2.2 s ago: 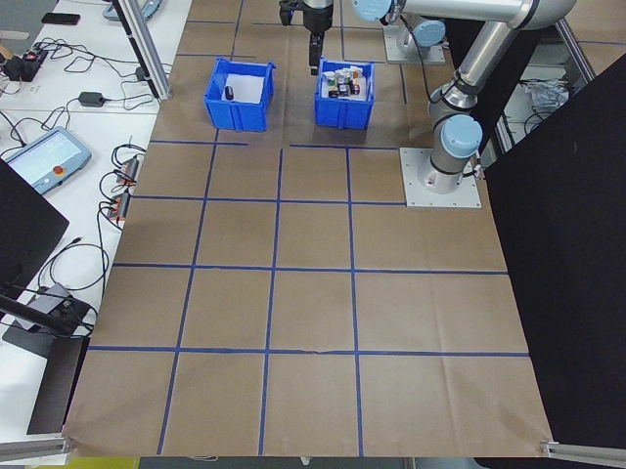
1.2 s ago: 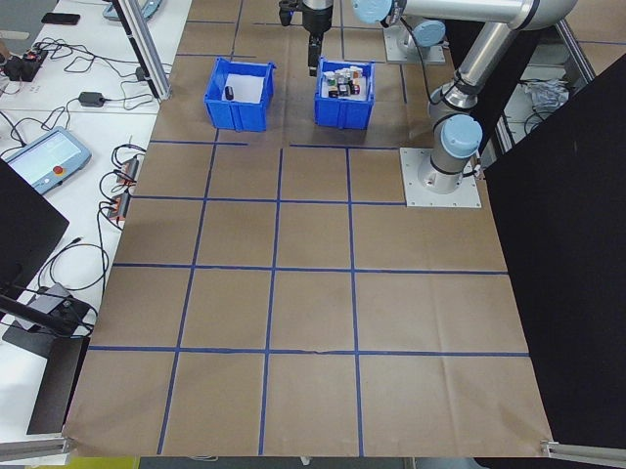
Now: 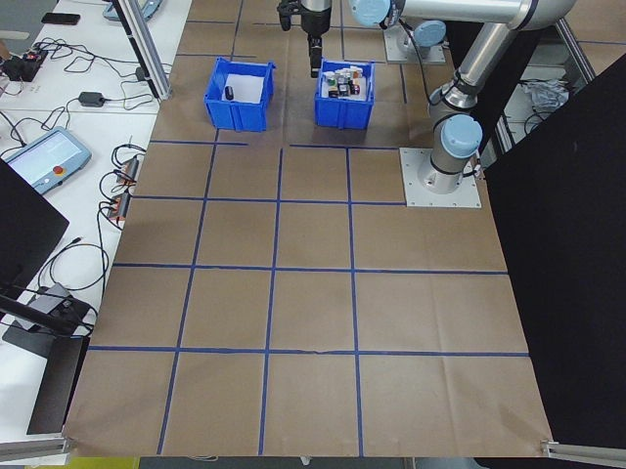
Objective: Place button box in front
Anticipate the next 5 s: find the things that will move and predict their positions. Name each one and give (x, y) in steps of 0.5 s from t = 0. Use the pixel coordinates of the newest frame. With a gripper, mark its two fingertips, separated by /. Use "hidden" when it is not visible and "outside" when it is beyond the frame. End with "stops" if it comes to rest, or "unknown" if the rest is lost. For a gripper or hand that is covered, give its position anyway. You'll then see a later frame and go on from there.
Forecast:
blue bin with white liner: (240, 95) (240, 95) (240, 95) (240, 95) (240, 95) (240, 95) (240, 95) (241, 94) (236, 83) (237, 62) (248, 38)
robot's left gripper: (314, 76)/(312, 57) (328, 72)/(312, 56) (357, 68)/(332, 59) (369, 70)/(345, 65) (375, 74)/(352, 69) (383, 78)/(359, 75) (383, 82)/(359, 80) (383, 87)/(359, 85) (378, 88)/(357, 84) (373, 91)/(362, 89) (370, 85)/(370, 85)
robot's right gripper: outside (270, 8)/outside (254, 28)/(232, 20) (258, 53)/(234, 49) (272, 80)/(248, 80) (278, 93)/(255, 93) (273, 95)/(262, 95) (267, 91)/(266, 91) (262, 80)/(261, 80) (247, 47)/(247, 47) (248, 13)/(248, 13)

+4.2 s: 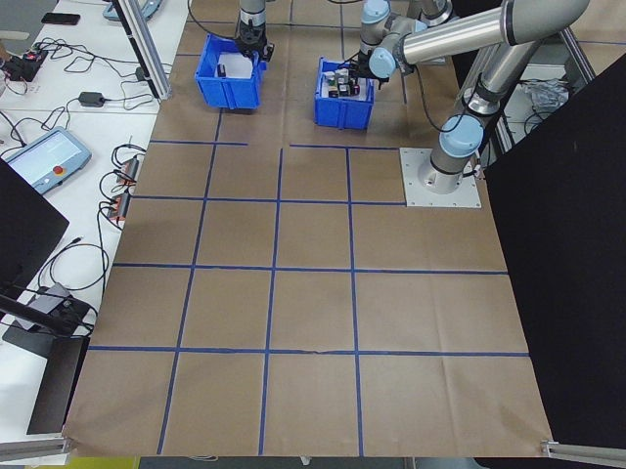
blue bin of buttons: (344, 94) (338, 92) (332, 90) (326, 88) (291, 85) (256, 83) (230, 81) (230, 78) (231, 76) (232, 78) (233, 82)
blue bin with white liner: (231, 73) (242, 50) (254, 27) (265, 3) (283, 3) (300, 3) (315, 6) (321, 19) (326, 32) (330, 42) (334, 51)
robot's left gripper: (377, 89)/(358, 86) (369, 91)/(367, 90) (369, 80)/(369, 80) (353, 79)/(353, 79) (320, 82)/(320, 82) (276, 78)/(276, 78) (257, 69)/(257, 69) (255, 63)/(254, 63) (260, 63)/(257, 63) (270, 65)/(247, 61) (266, 58)/(242, 53)
robot's right gripper: (255, 65)/(255, 65) (244, 29)/(244, 29) (258, 1)/(258, 1) outside outside outside (330, 1)/(330, 1) (338, 6)/(338, 6) (347, 20)/(347, 20) (357, 34)/(357, 34) (359, 40)/(359, 40)

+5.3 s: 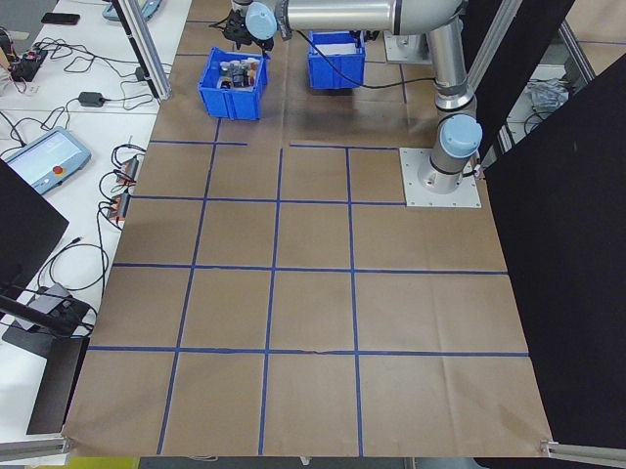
blue bin with white liner: (336, 58) (336, 70) (334, 75) (333, 79) stops
robot's left gripper: (265, 56)/(241, 48) (261, 72)/(250, 55) (277, 71)/(281, 54) (303, 74)/(309, 57) (314, 84)/(319, 66) stops
robot's right gripper: (358, 50)/(358, 50) (357, 64)/(357, 64) (359, 67)/(359, 67) (362, 75)/(348, 72) (366, 74)/(345, 70) (364, 68)/(342, 63) (354, 39)/(332, 33) outside outside outside outside

